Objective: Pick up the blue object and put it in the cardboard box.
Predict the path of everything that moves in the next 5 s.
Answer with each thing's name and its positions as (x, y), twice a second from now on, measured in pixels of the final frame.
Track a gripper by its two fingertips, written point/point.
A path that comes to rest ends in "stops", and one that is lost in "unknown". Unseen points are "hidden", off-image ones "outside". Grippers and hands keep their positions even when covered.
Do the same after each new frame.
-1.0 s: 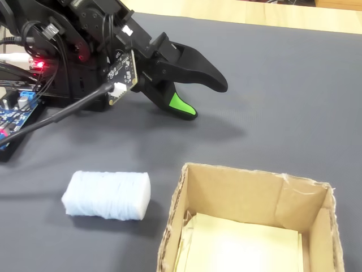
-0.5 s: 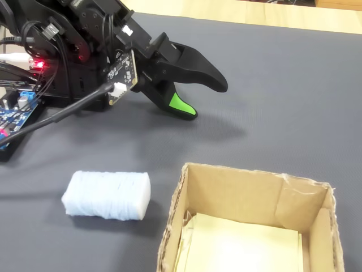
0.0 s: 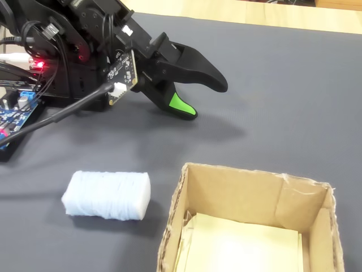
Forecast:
black robot gripper: (225, 89)/(195, 116) (225, 89)/(195, 116) (225, 89)/(195, 116) (229, 86)/(203, 114) (210, 99)/(194, 118) (176, 124)/(171, 126) (143, 148)/(148, 134) (113, 195)/(121, 164) (104, 223)/(110, 185) (110, 222)/(114, 188) (119, 209)/(120, 184)

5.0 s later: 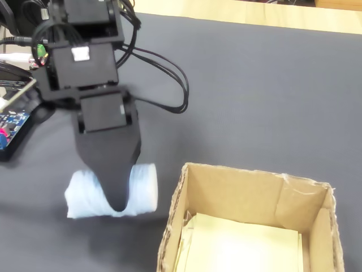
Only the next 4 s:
light blue yarn-wrapped roll: (112, 192) (177, 168) (228, 148) hidden hidden hidden hidden hidden hidden
black robot gripper: (119, 209)/(120, 184) (192, 176)/(181, 167) (257, 143)/(234, 152) (287, 112)/(261, 141) (292, 77)/(262, 110) (265, 63)/(234, 94) (232, 87)/(200, 111) (227, 88)/(197, 113) (225, 88)/(196, 114)

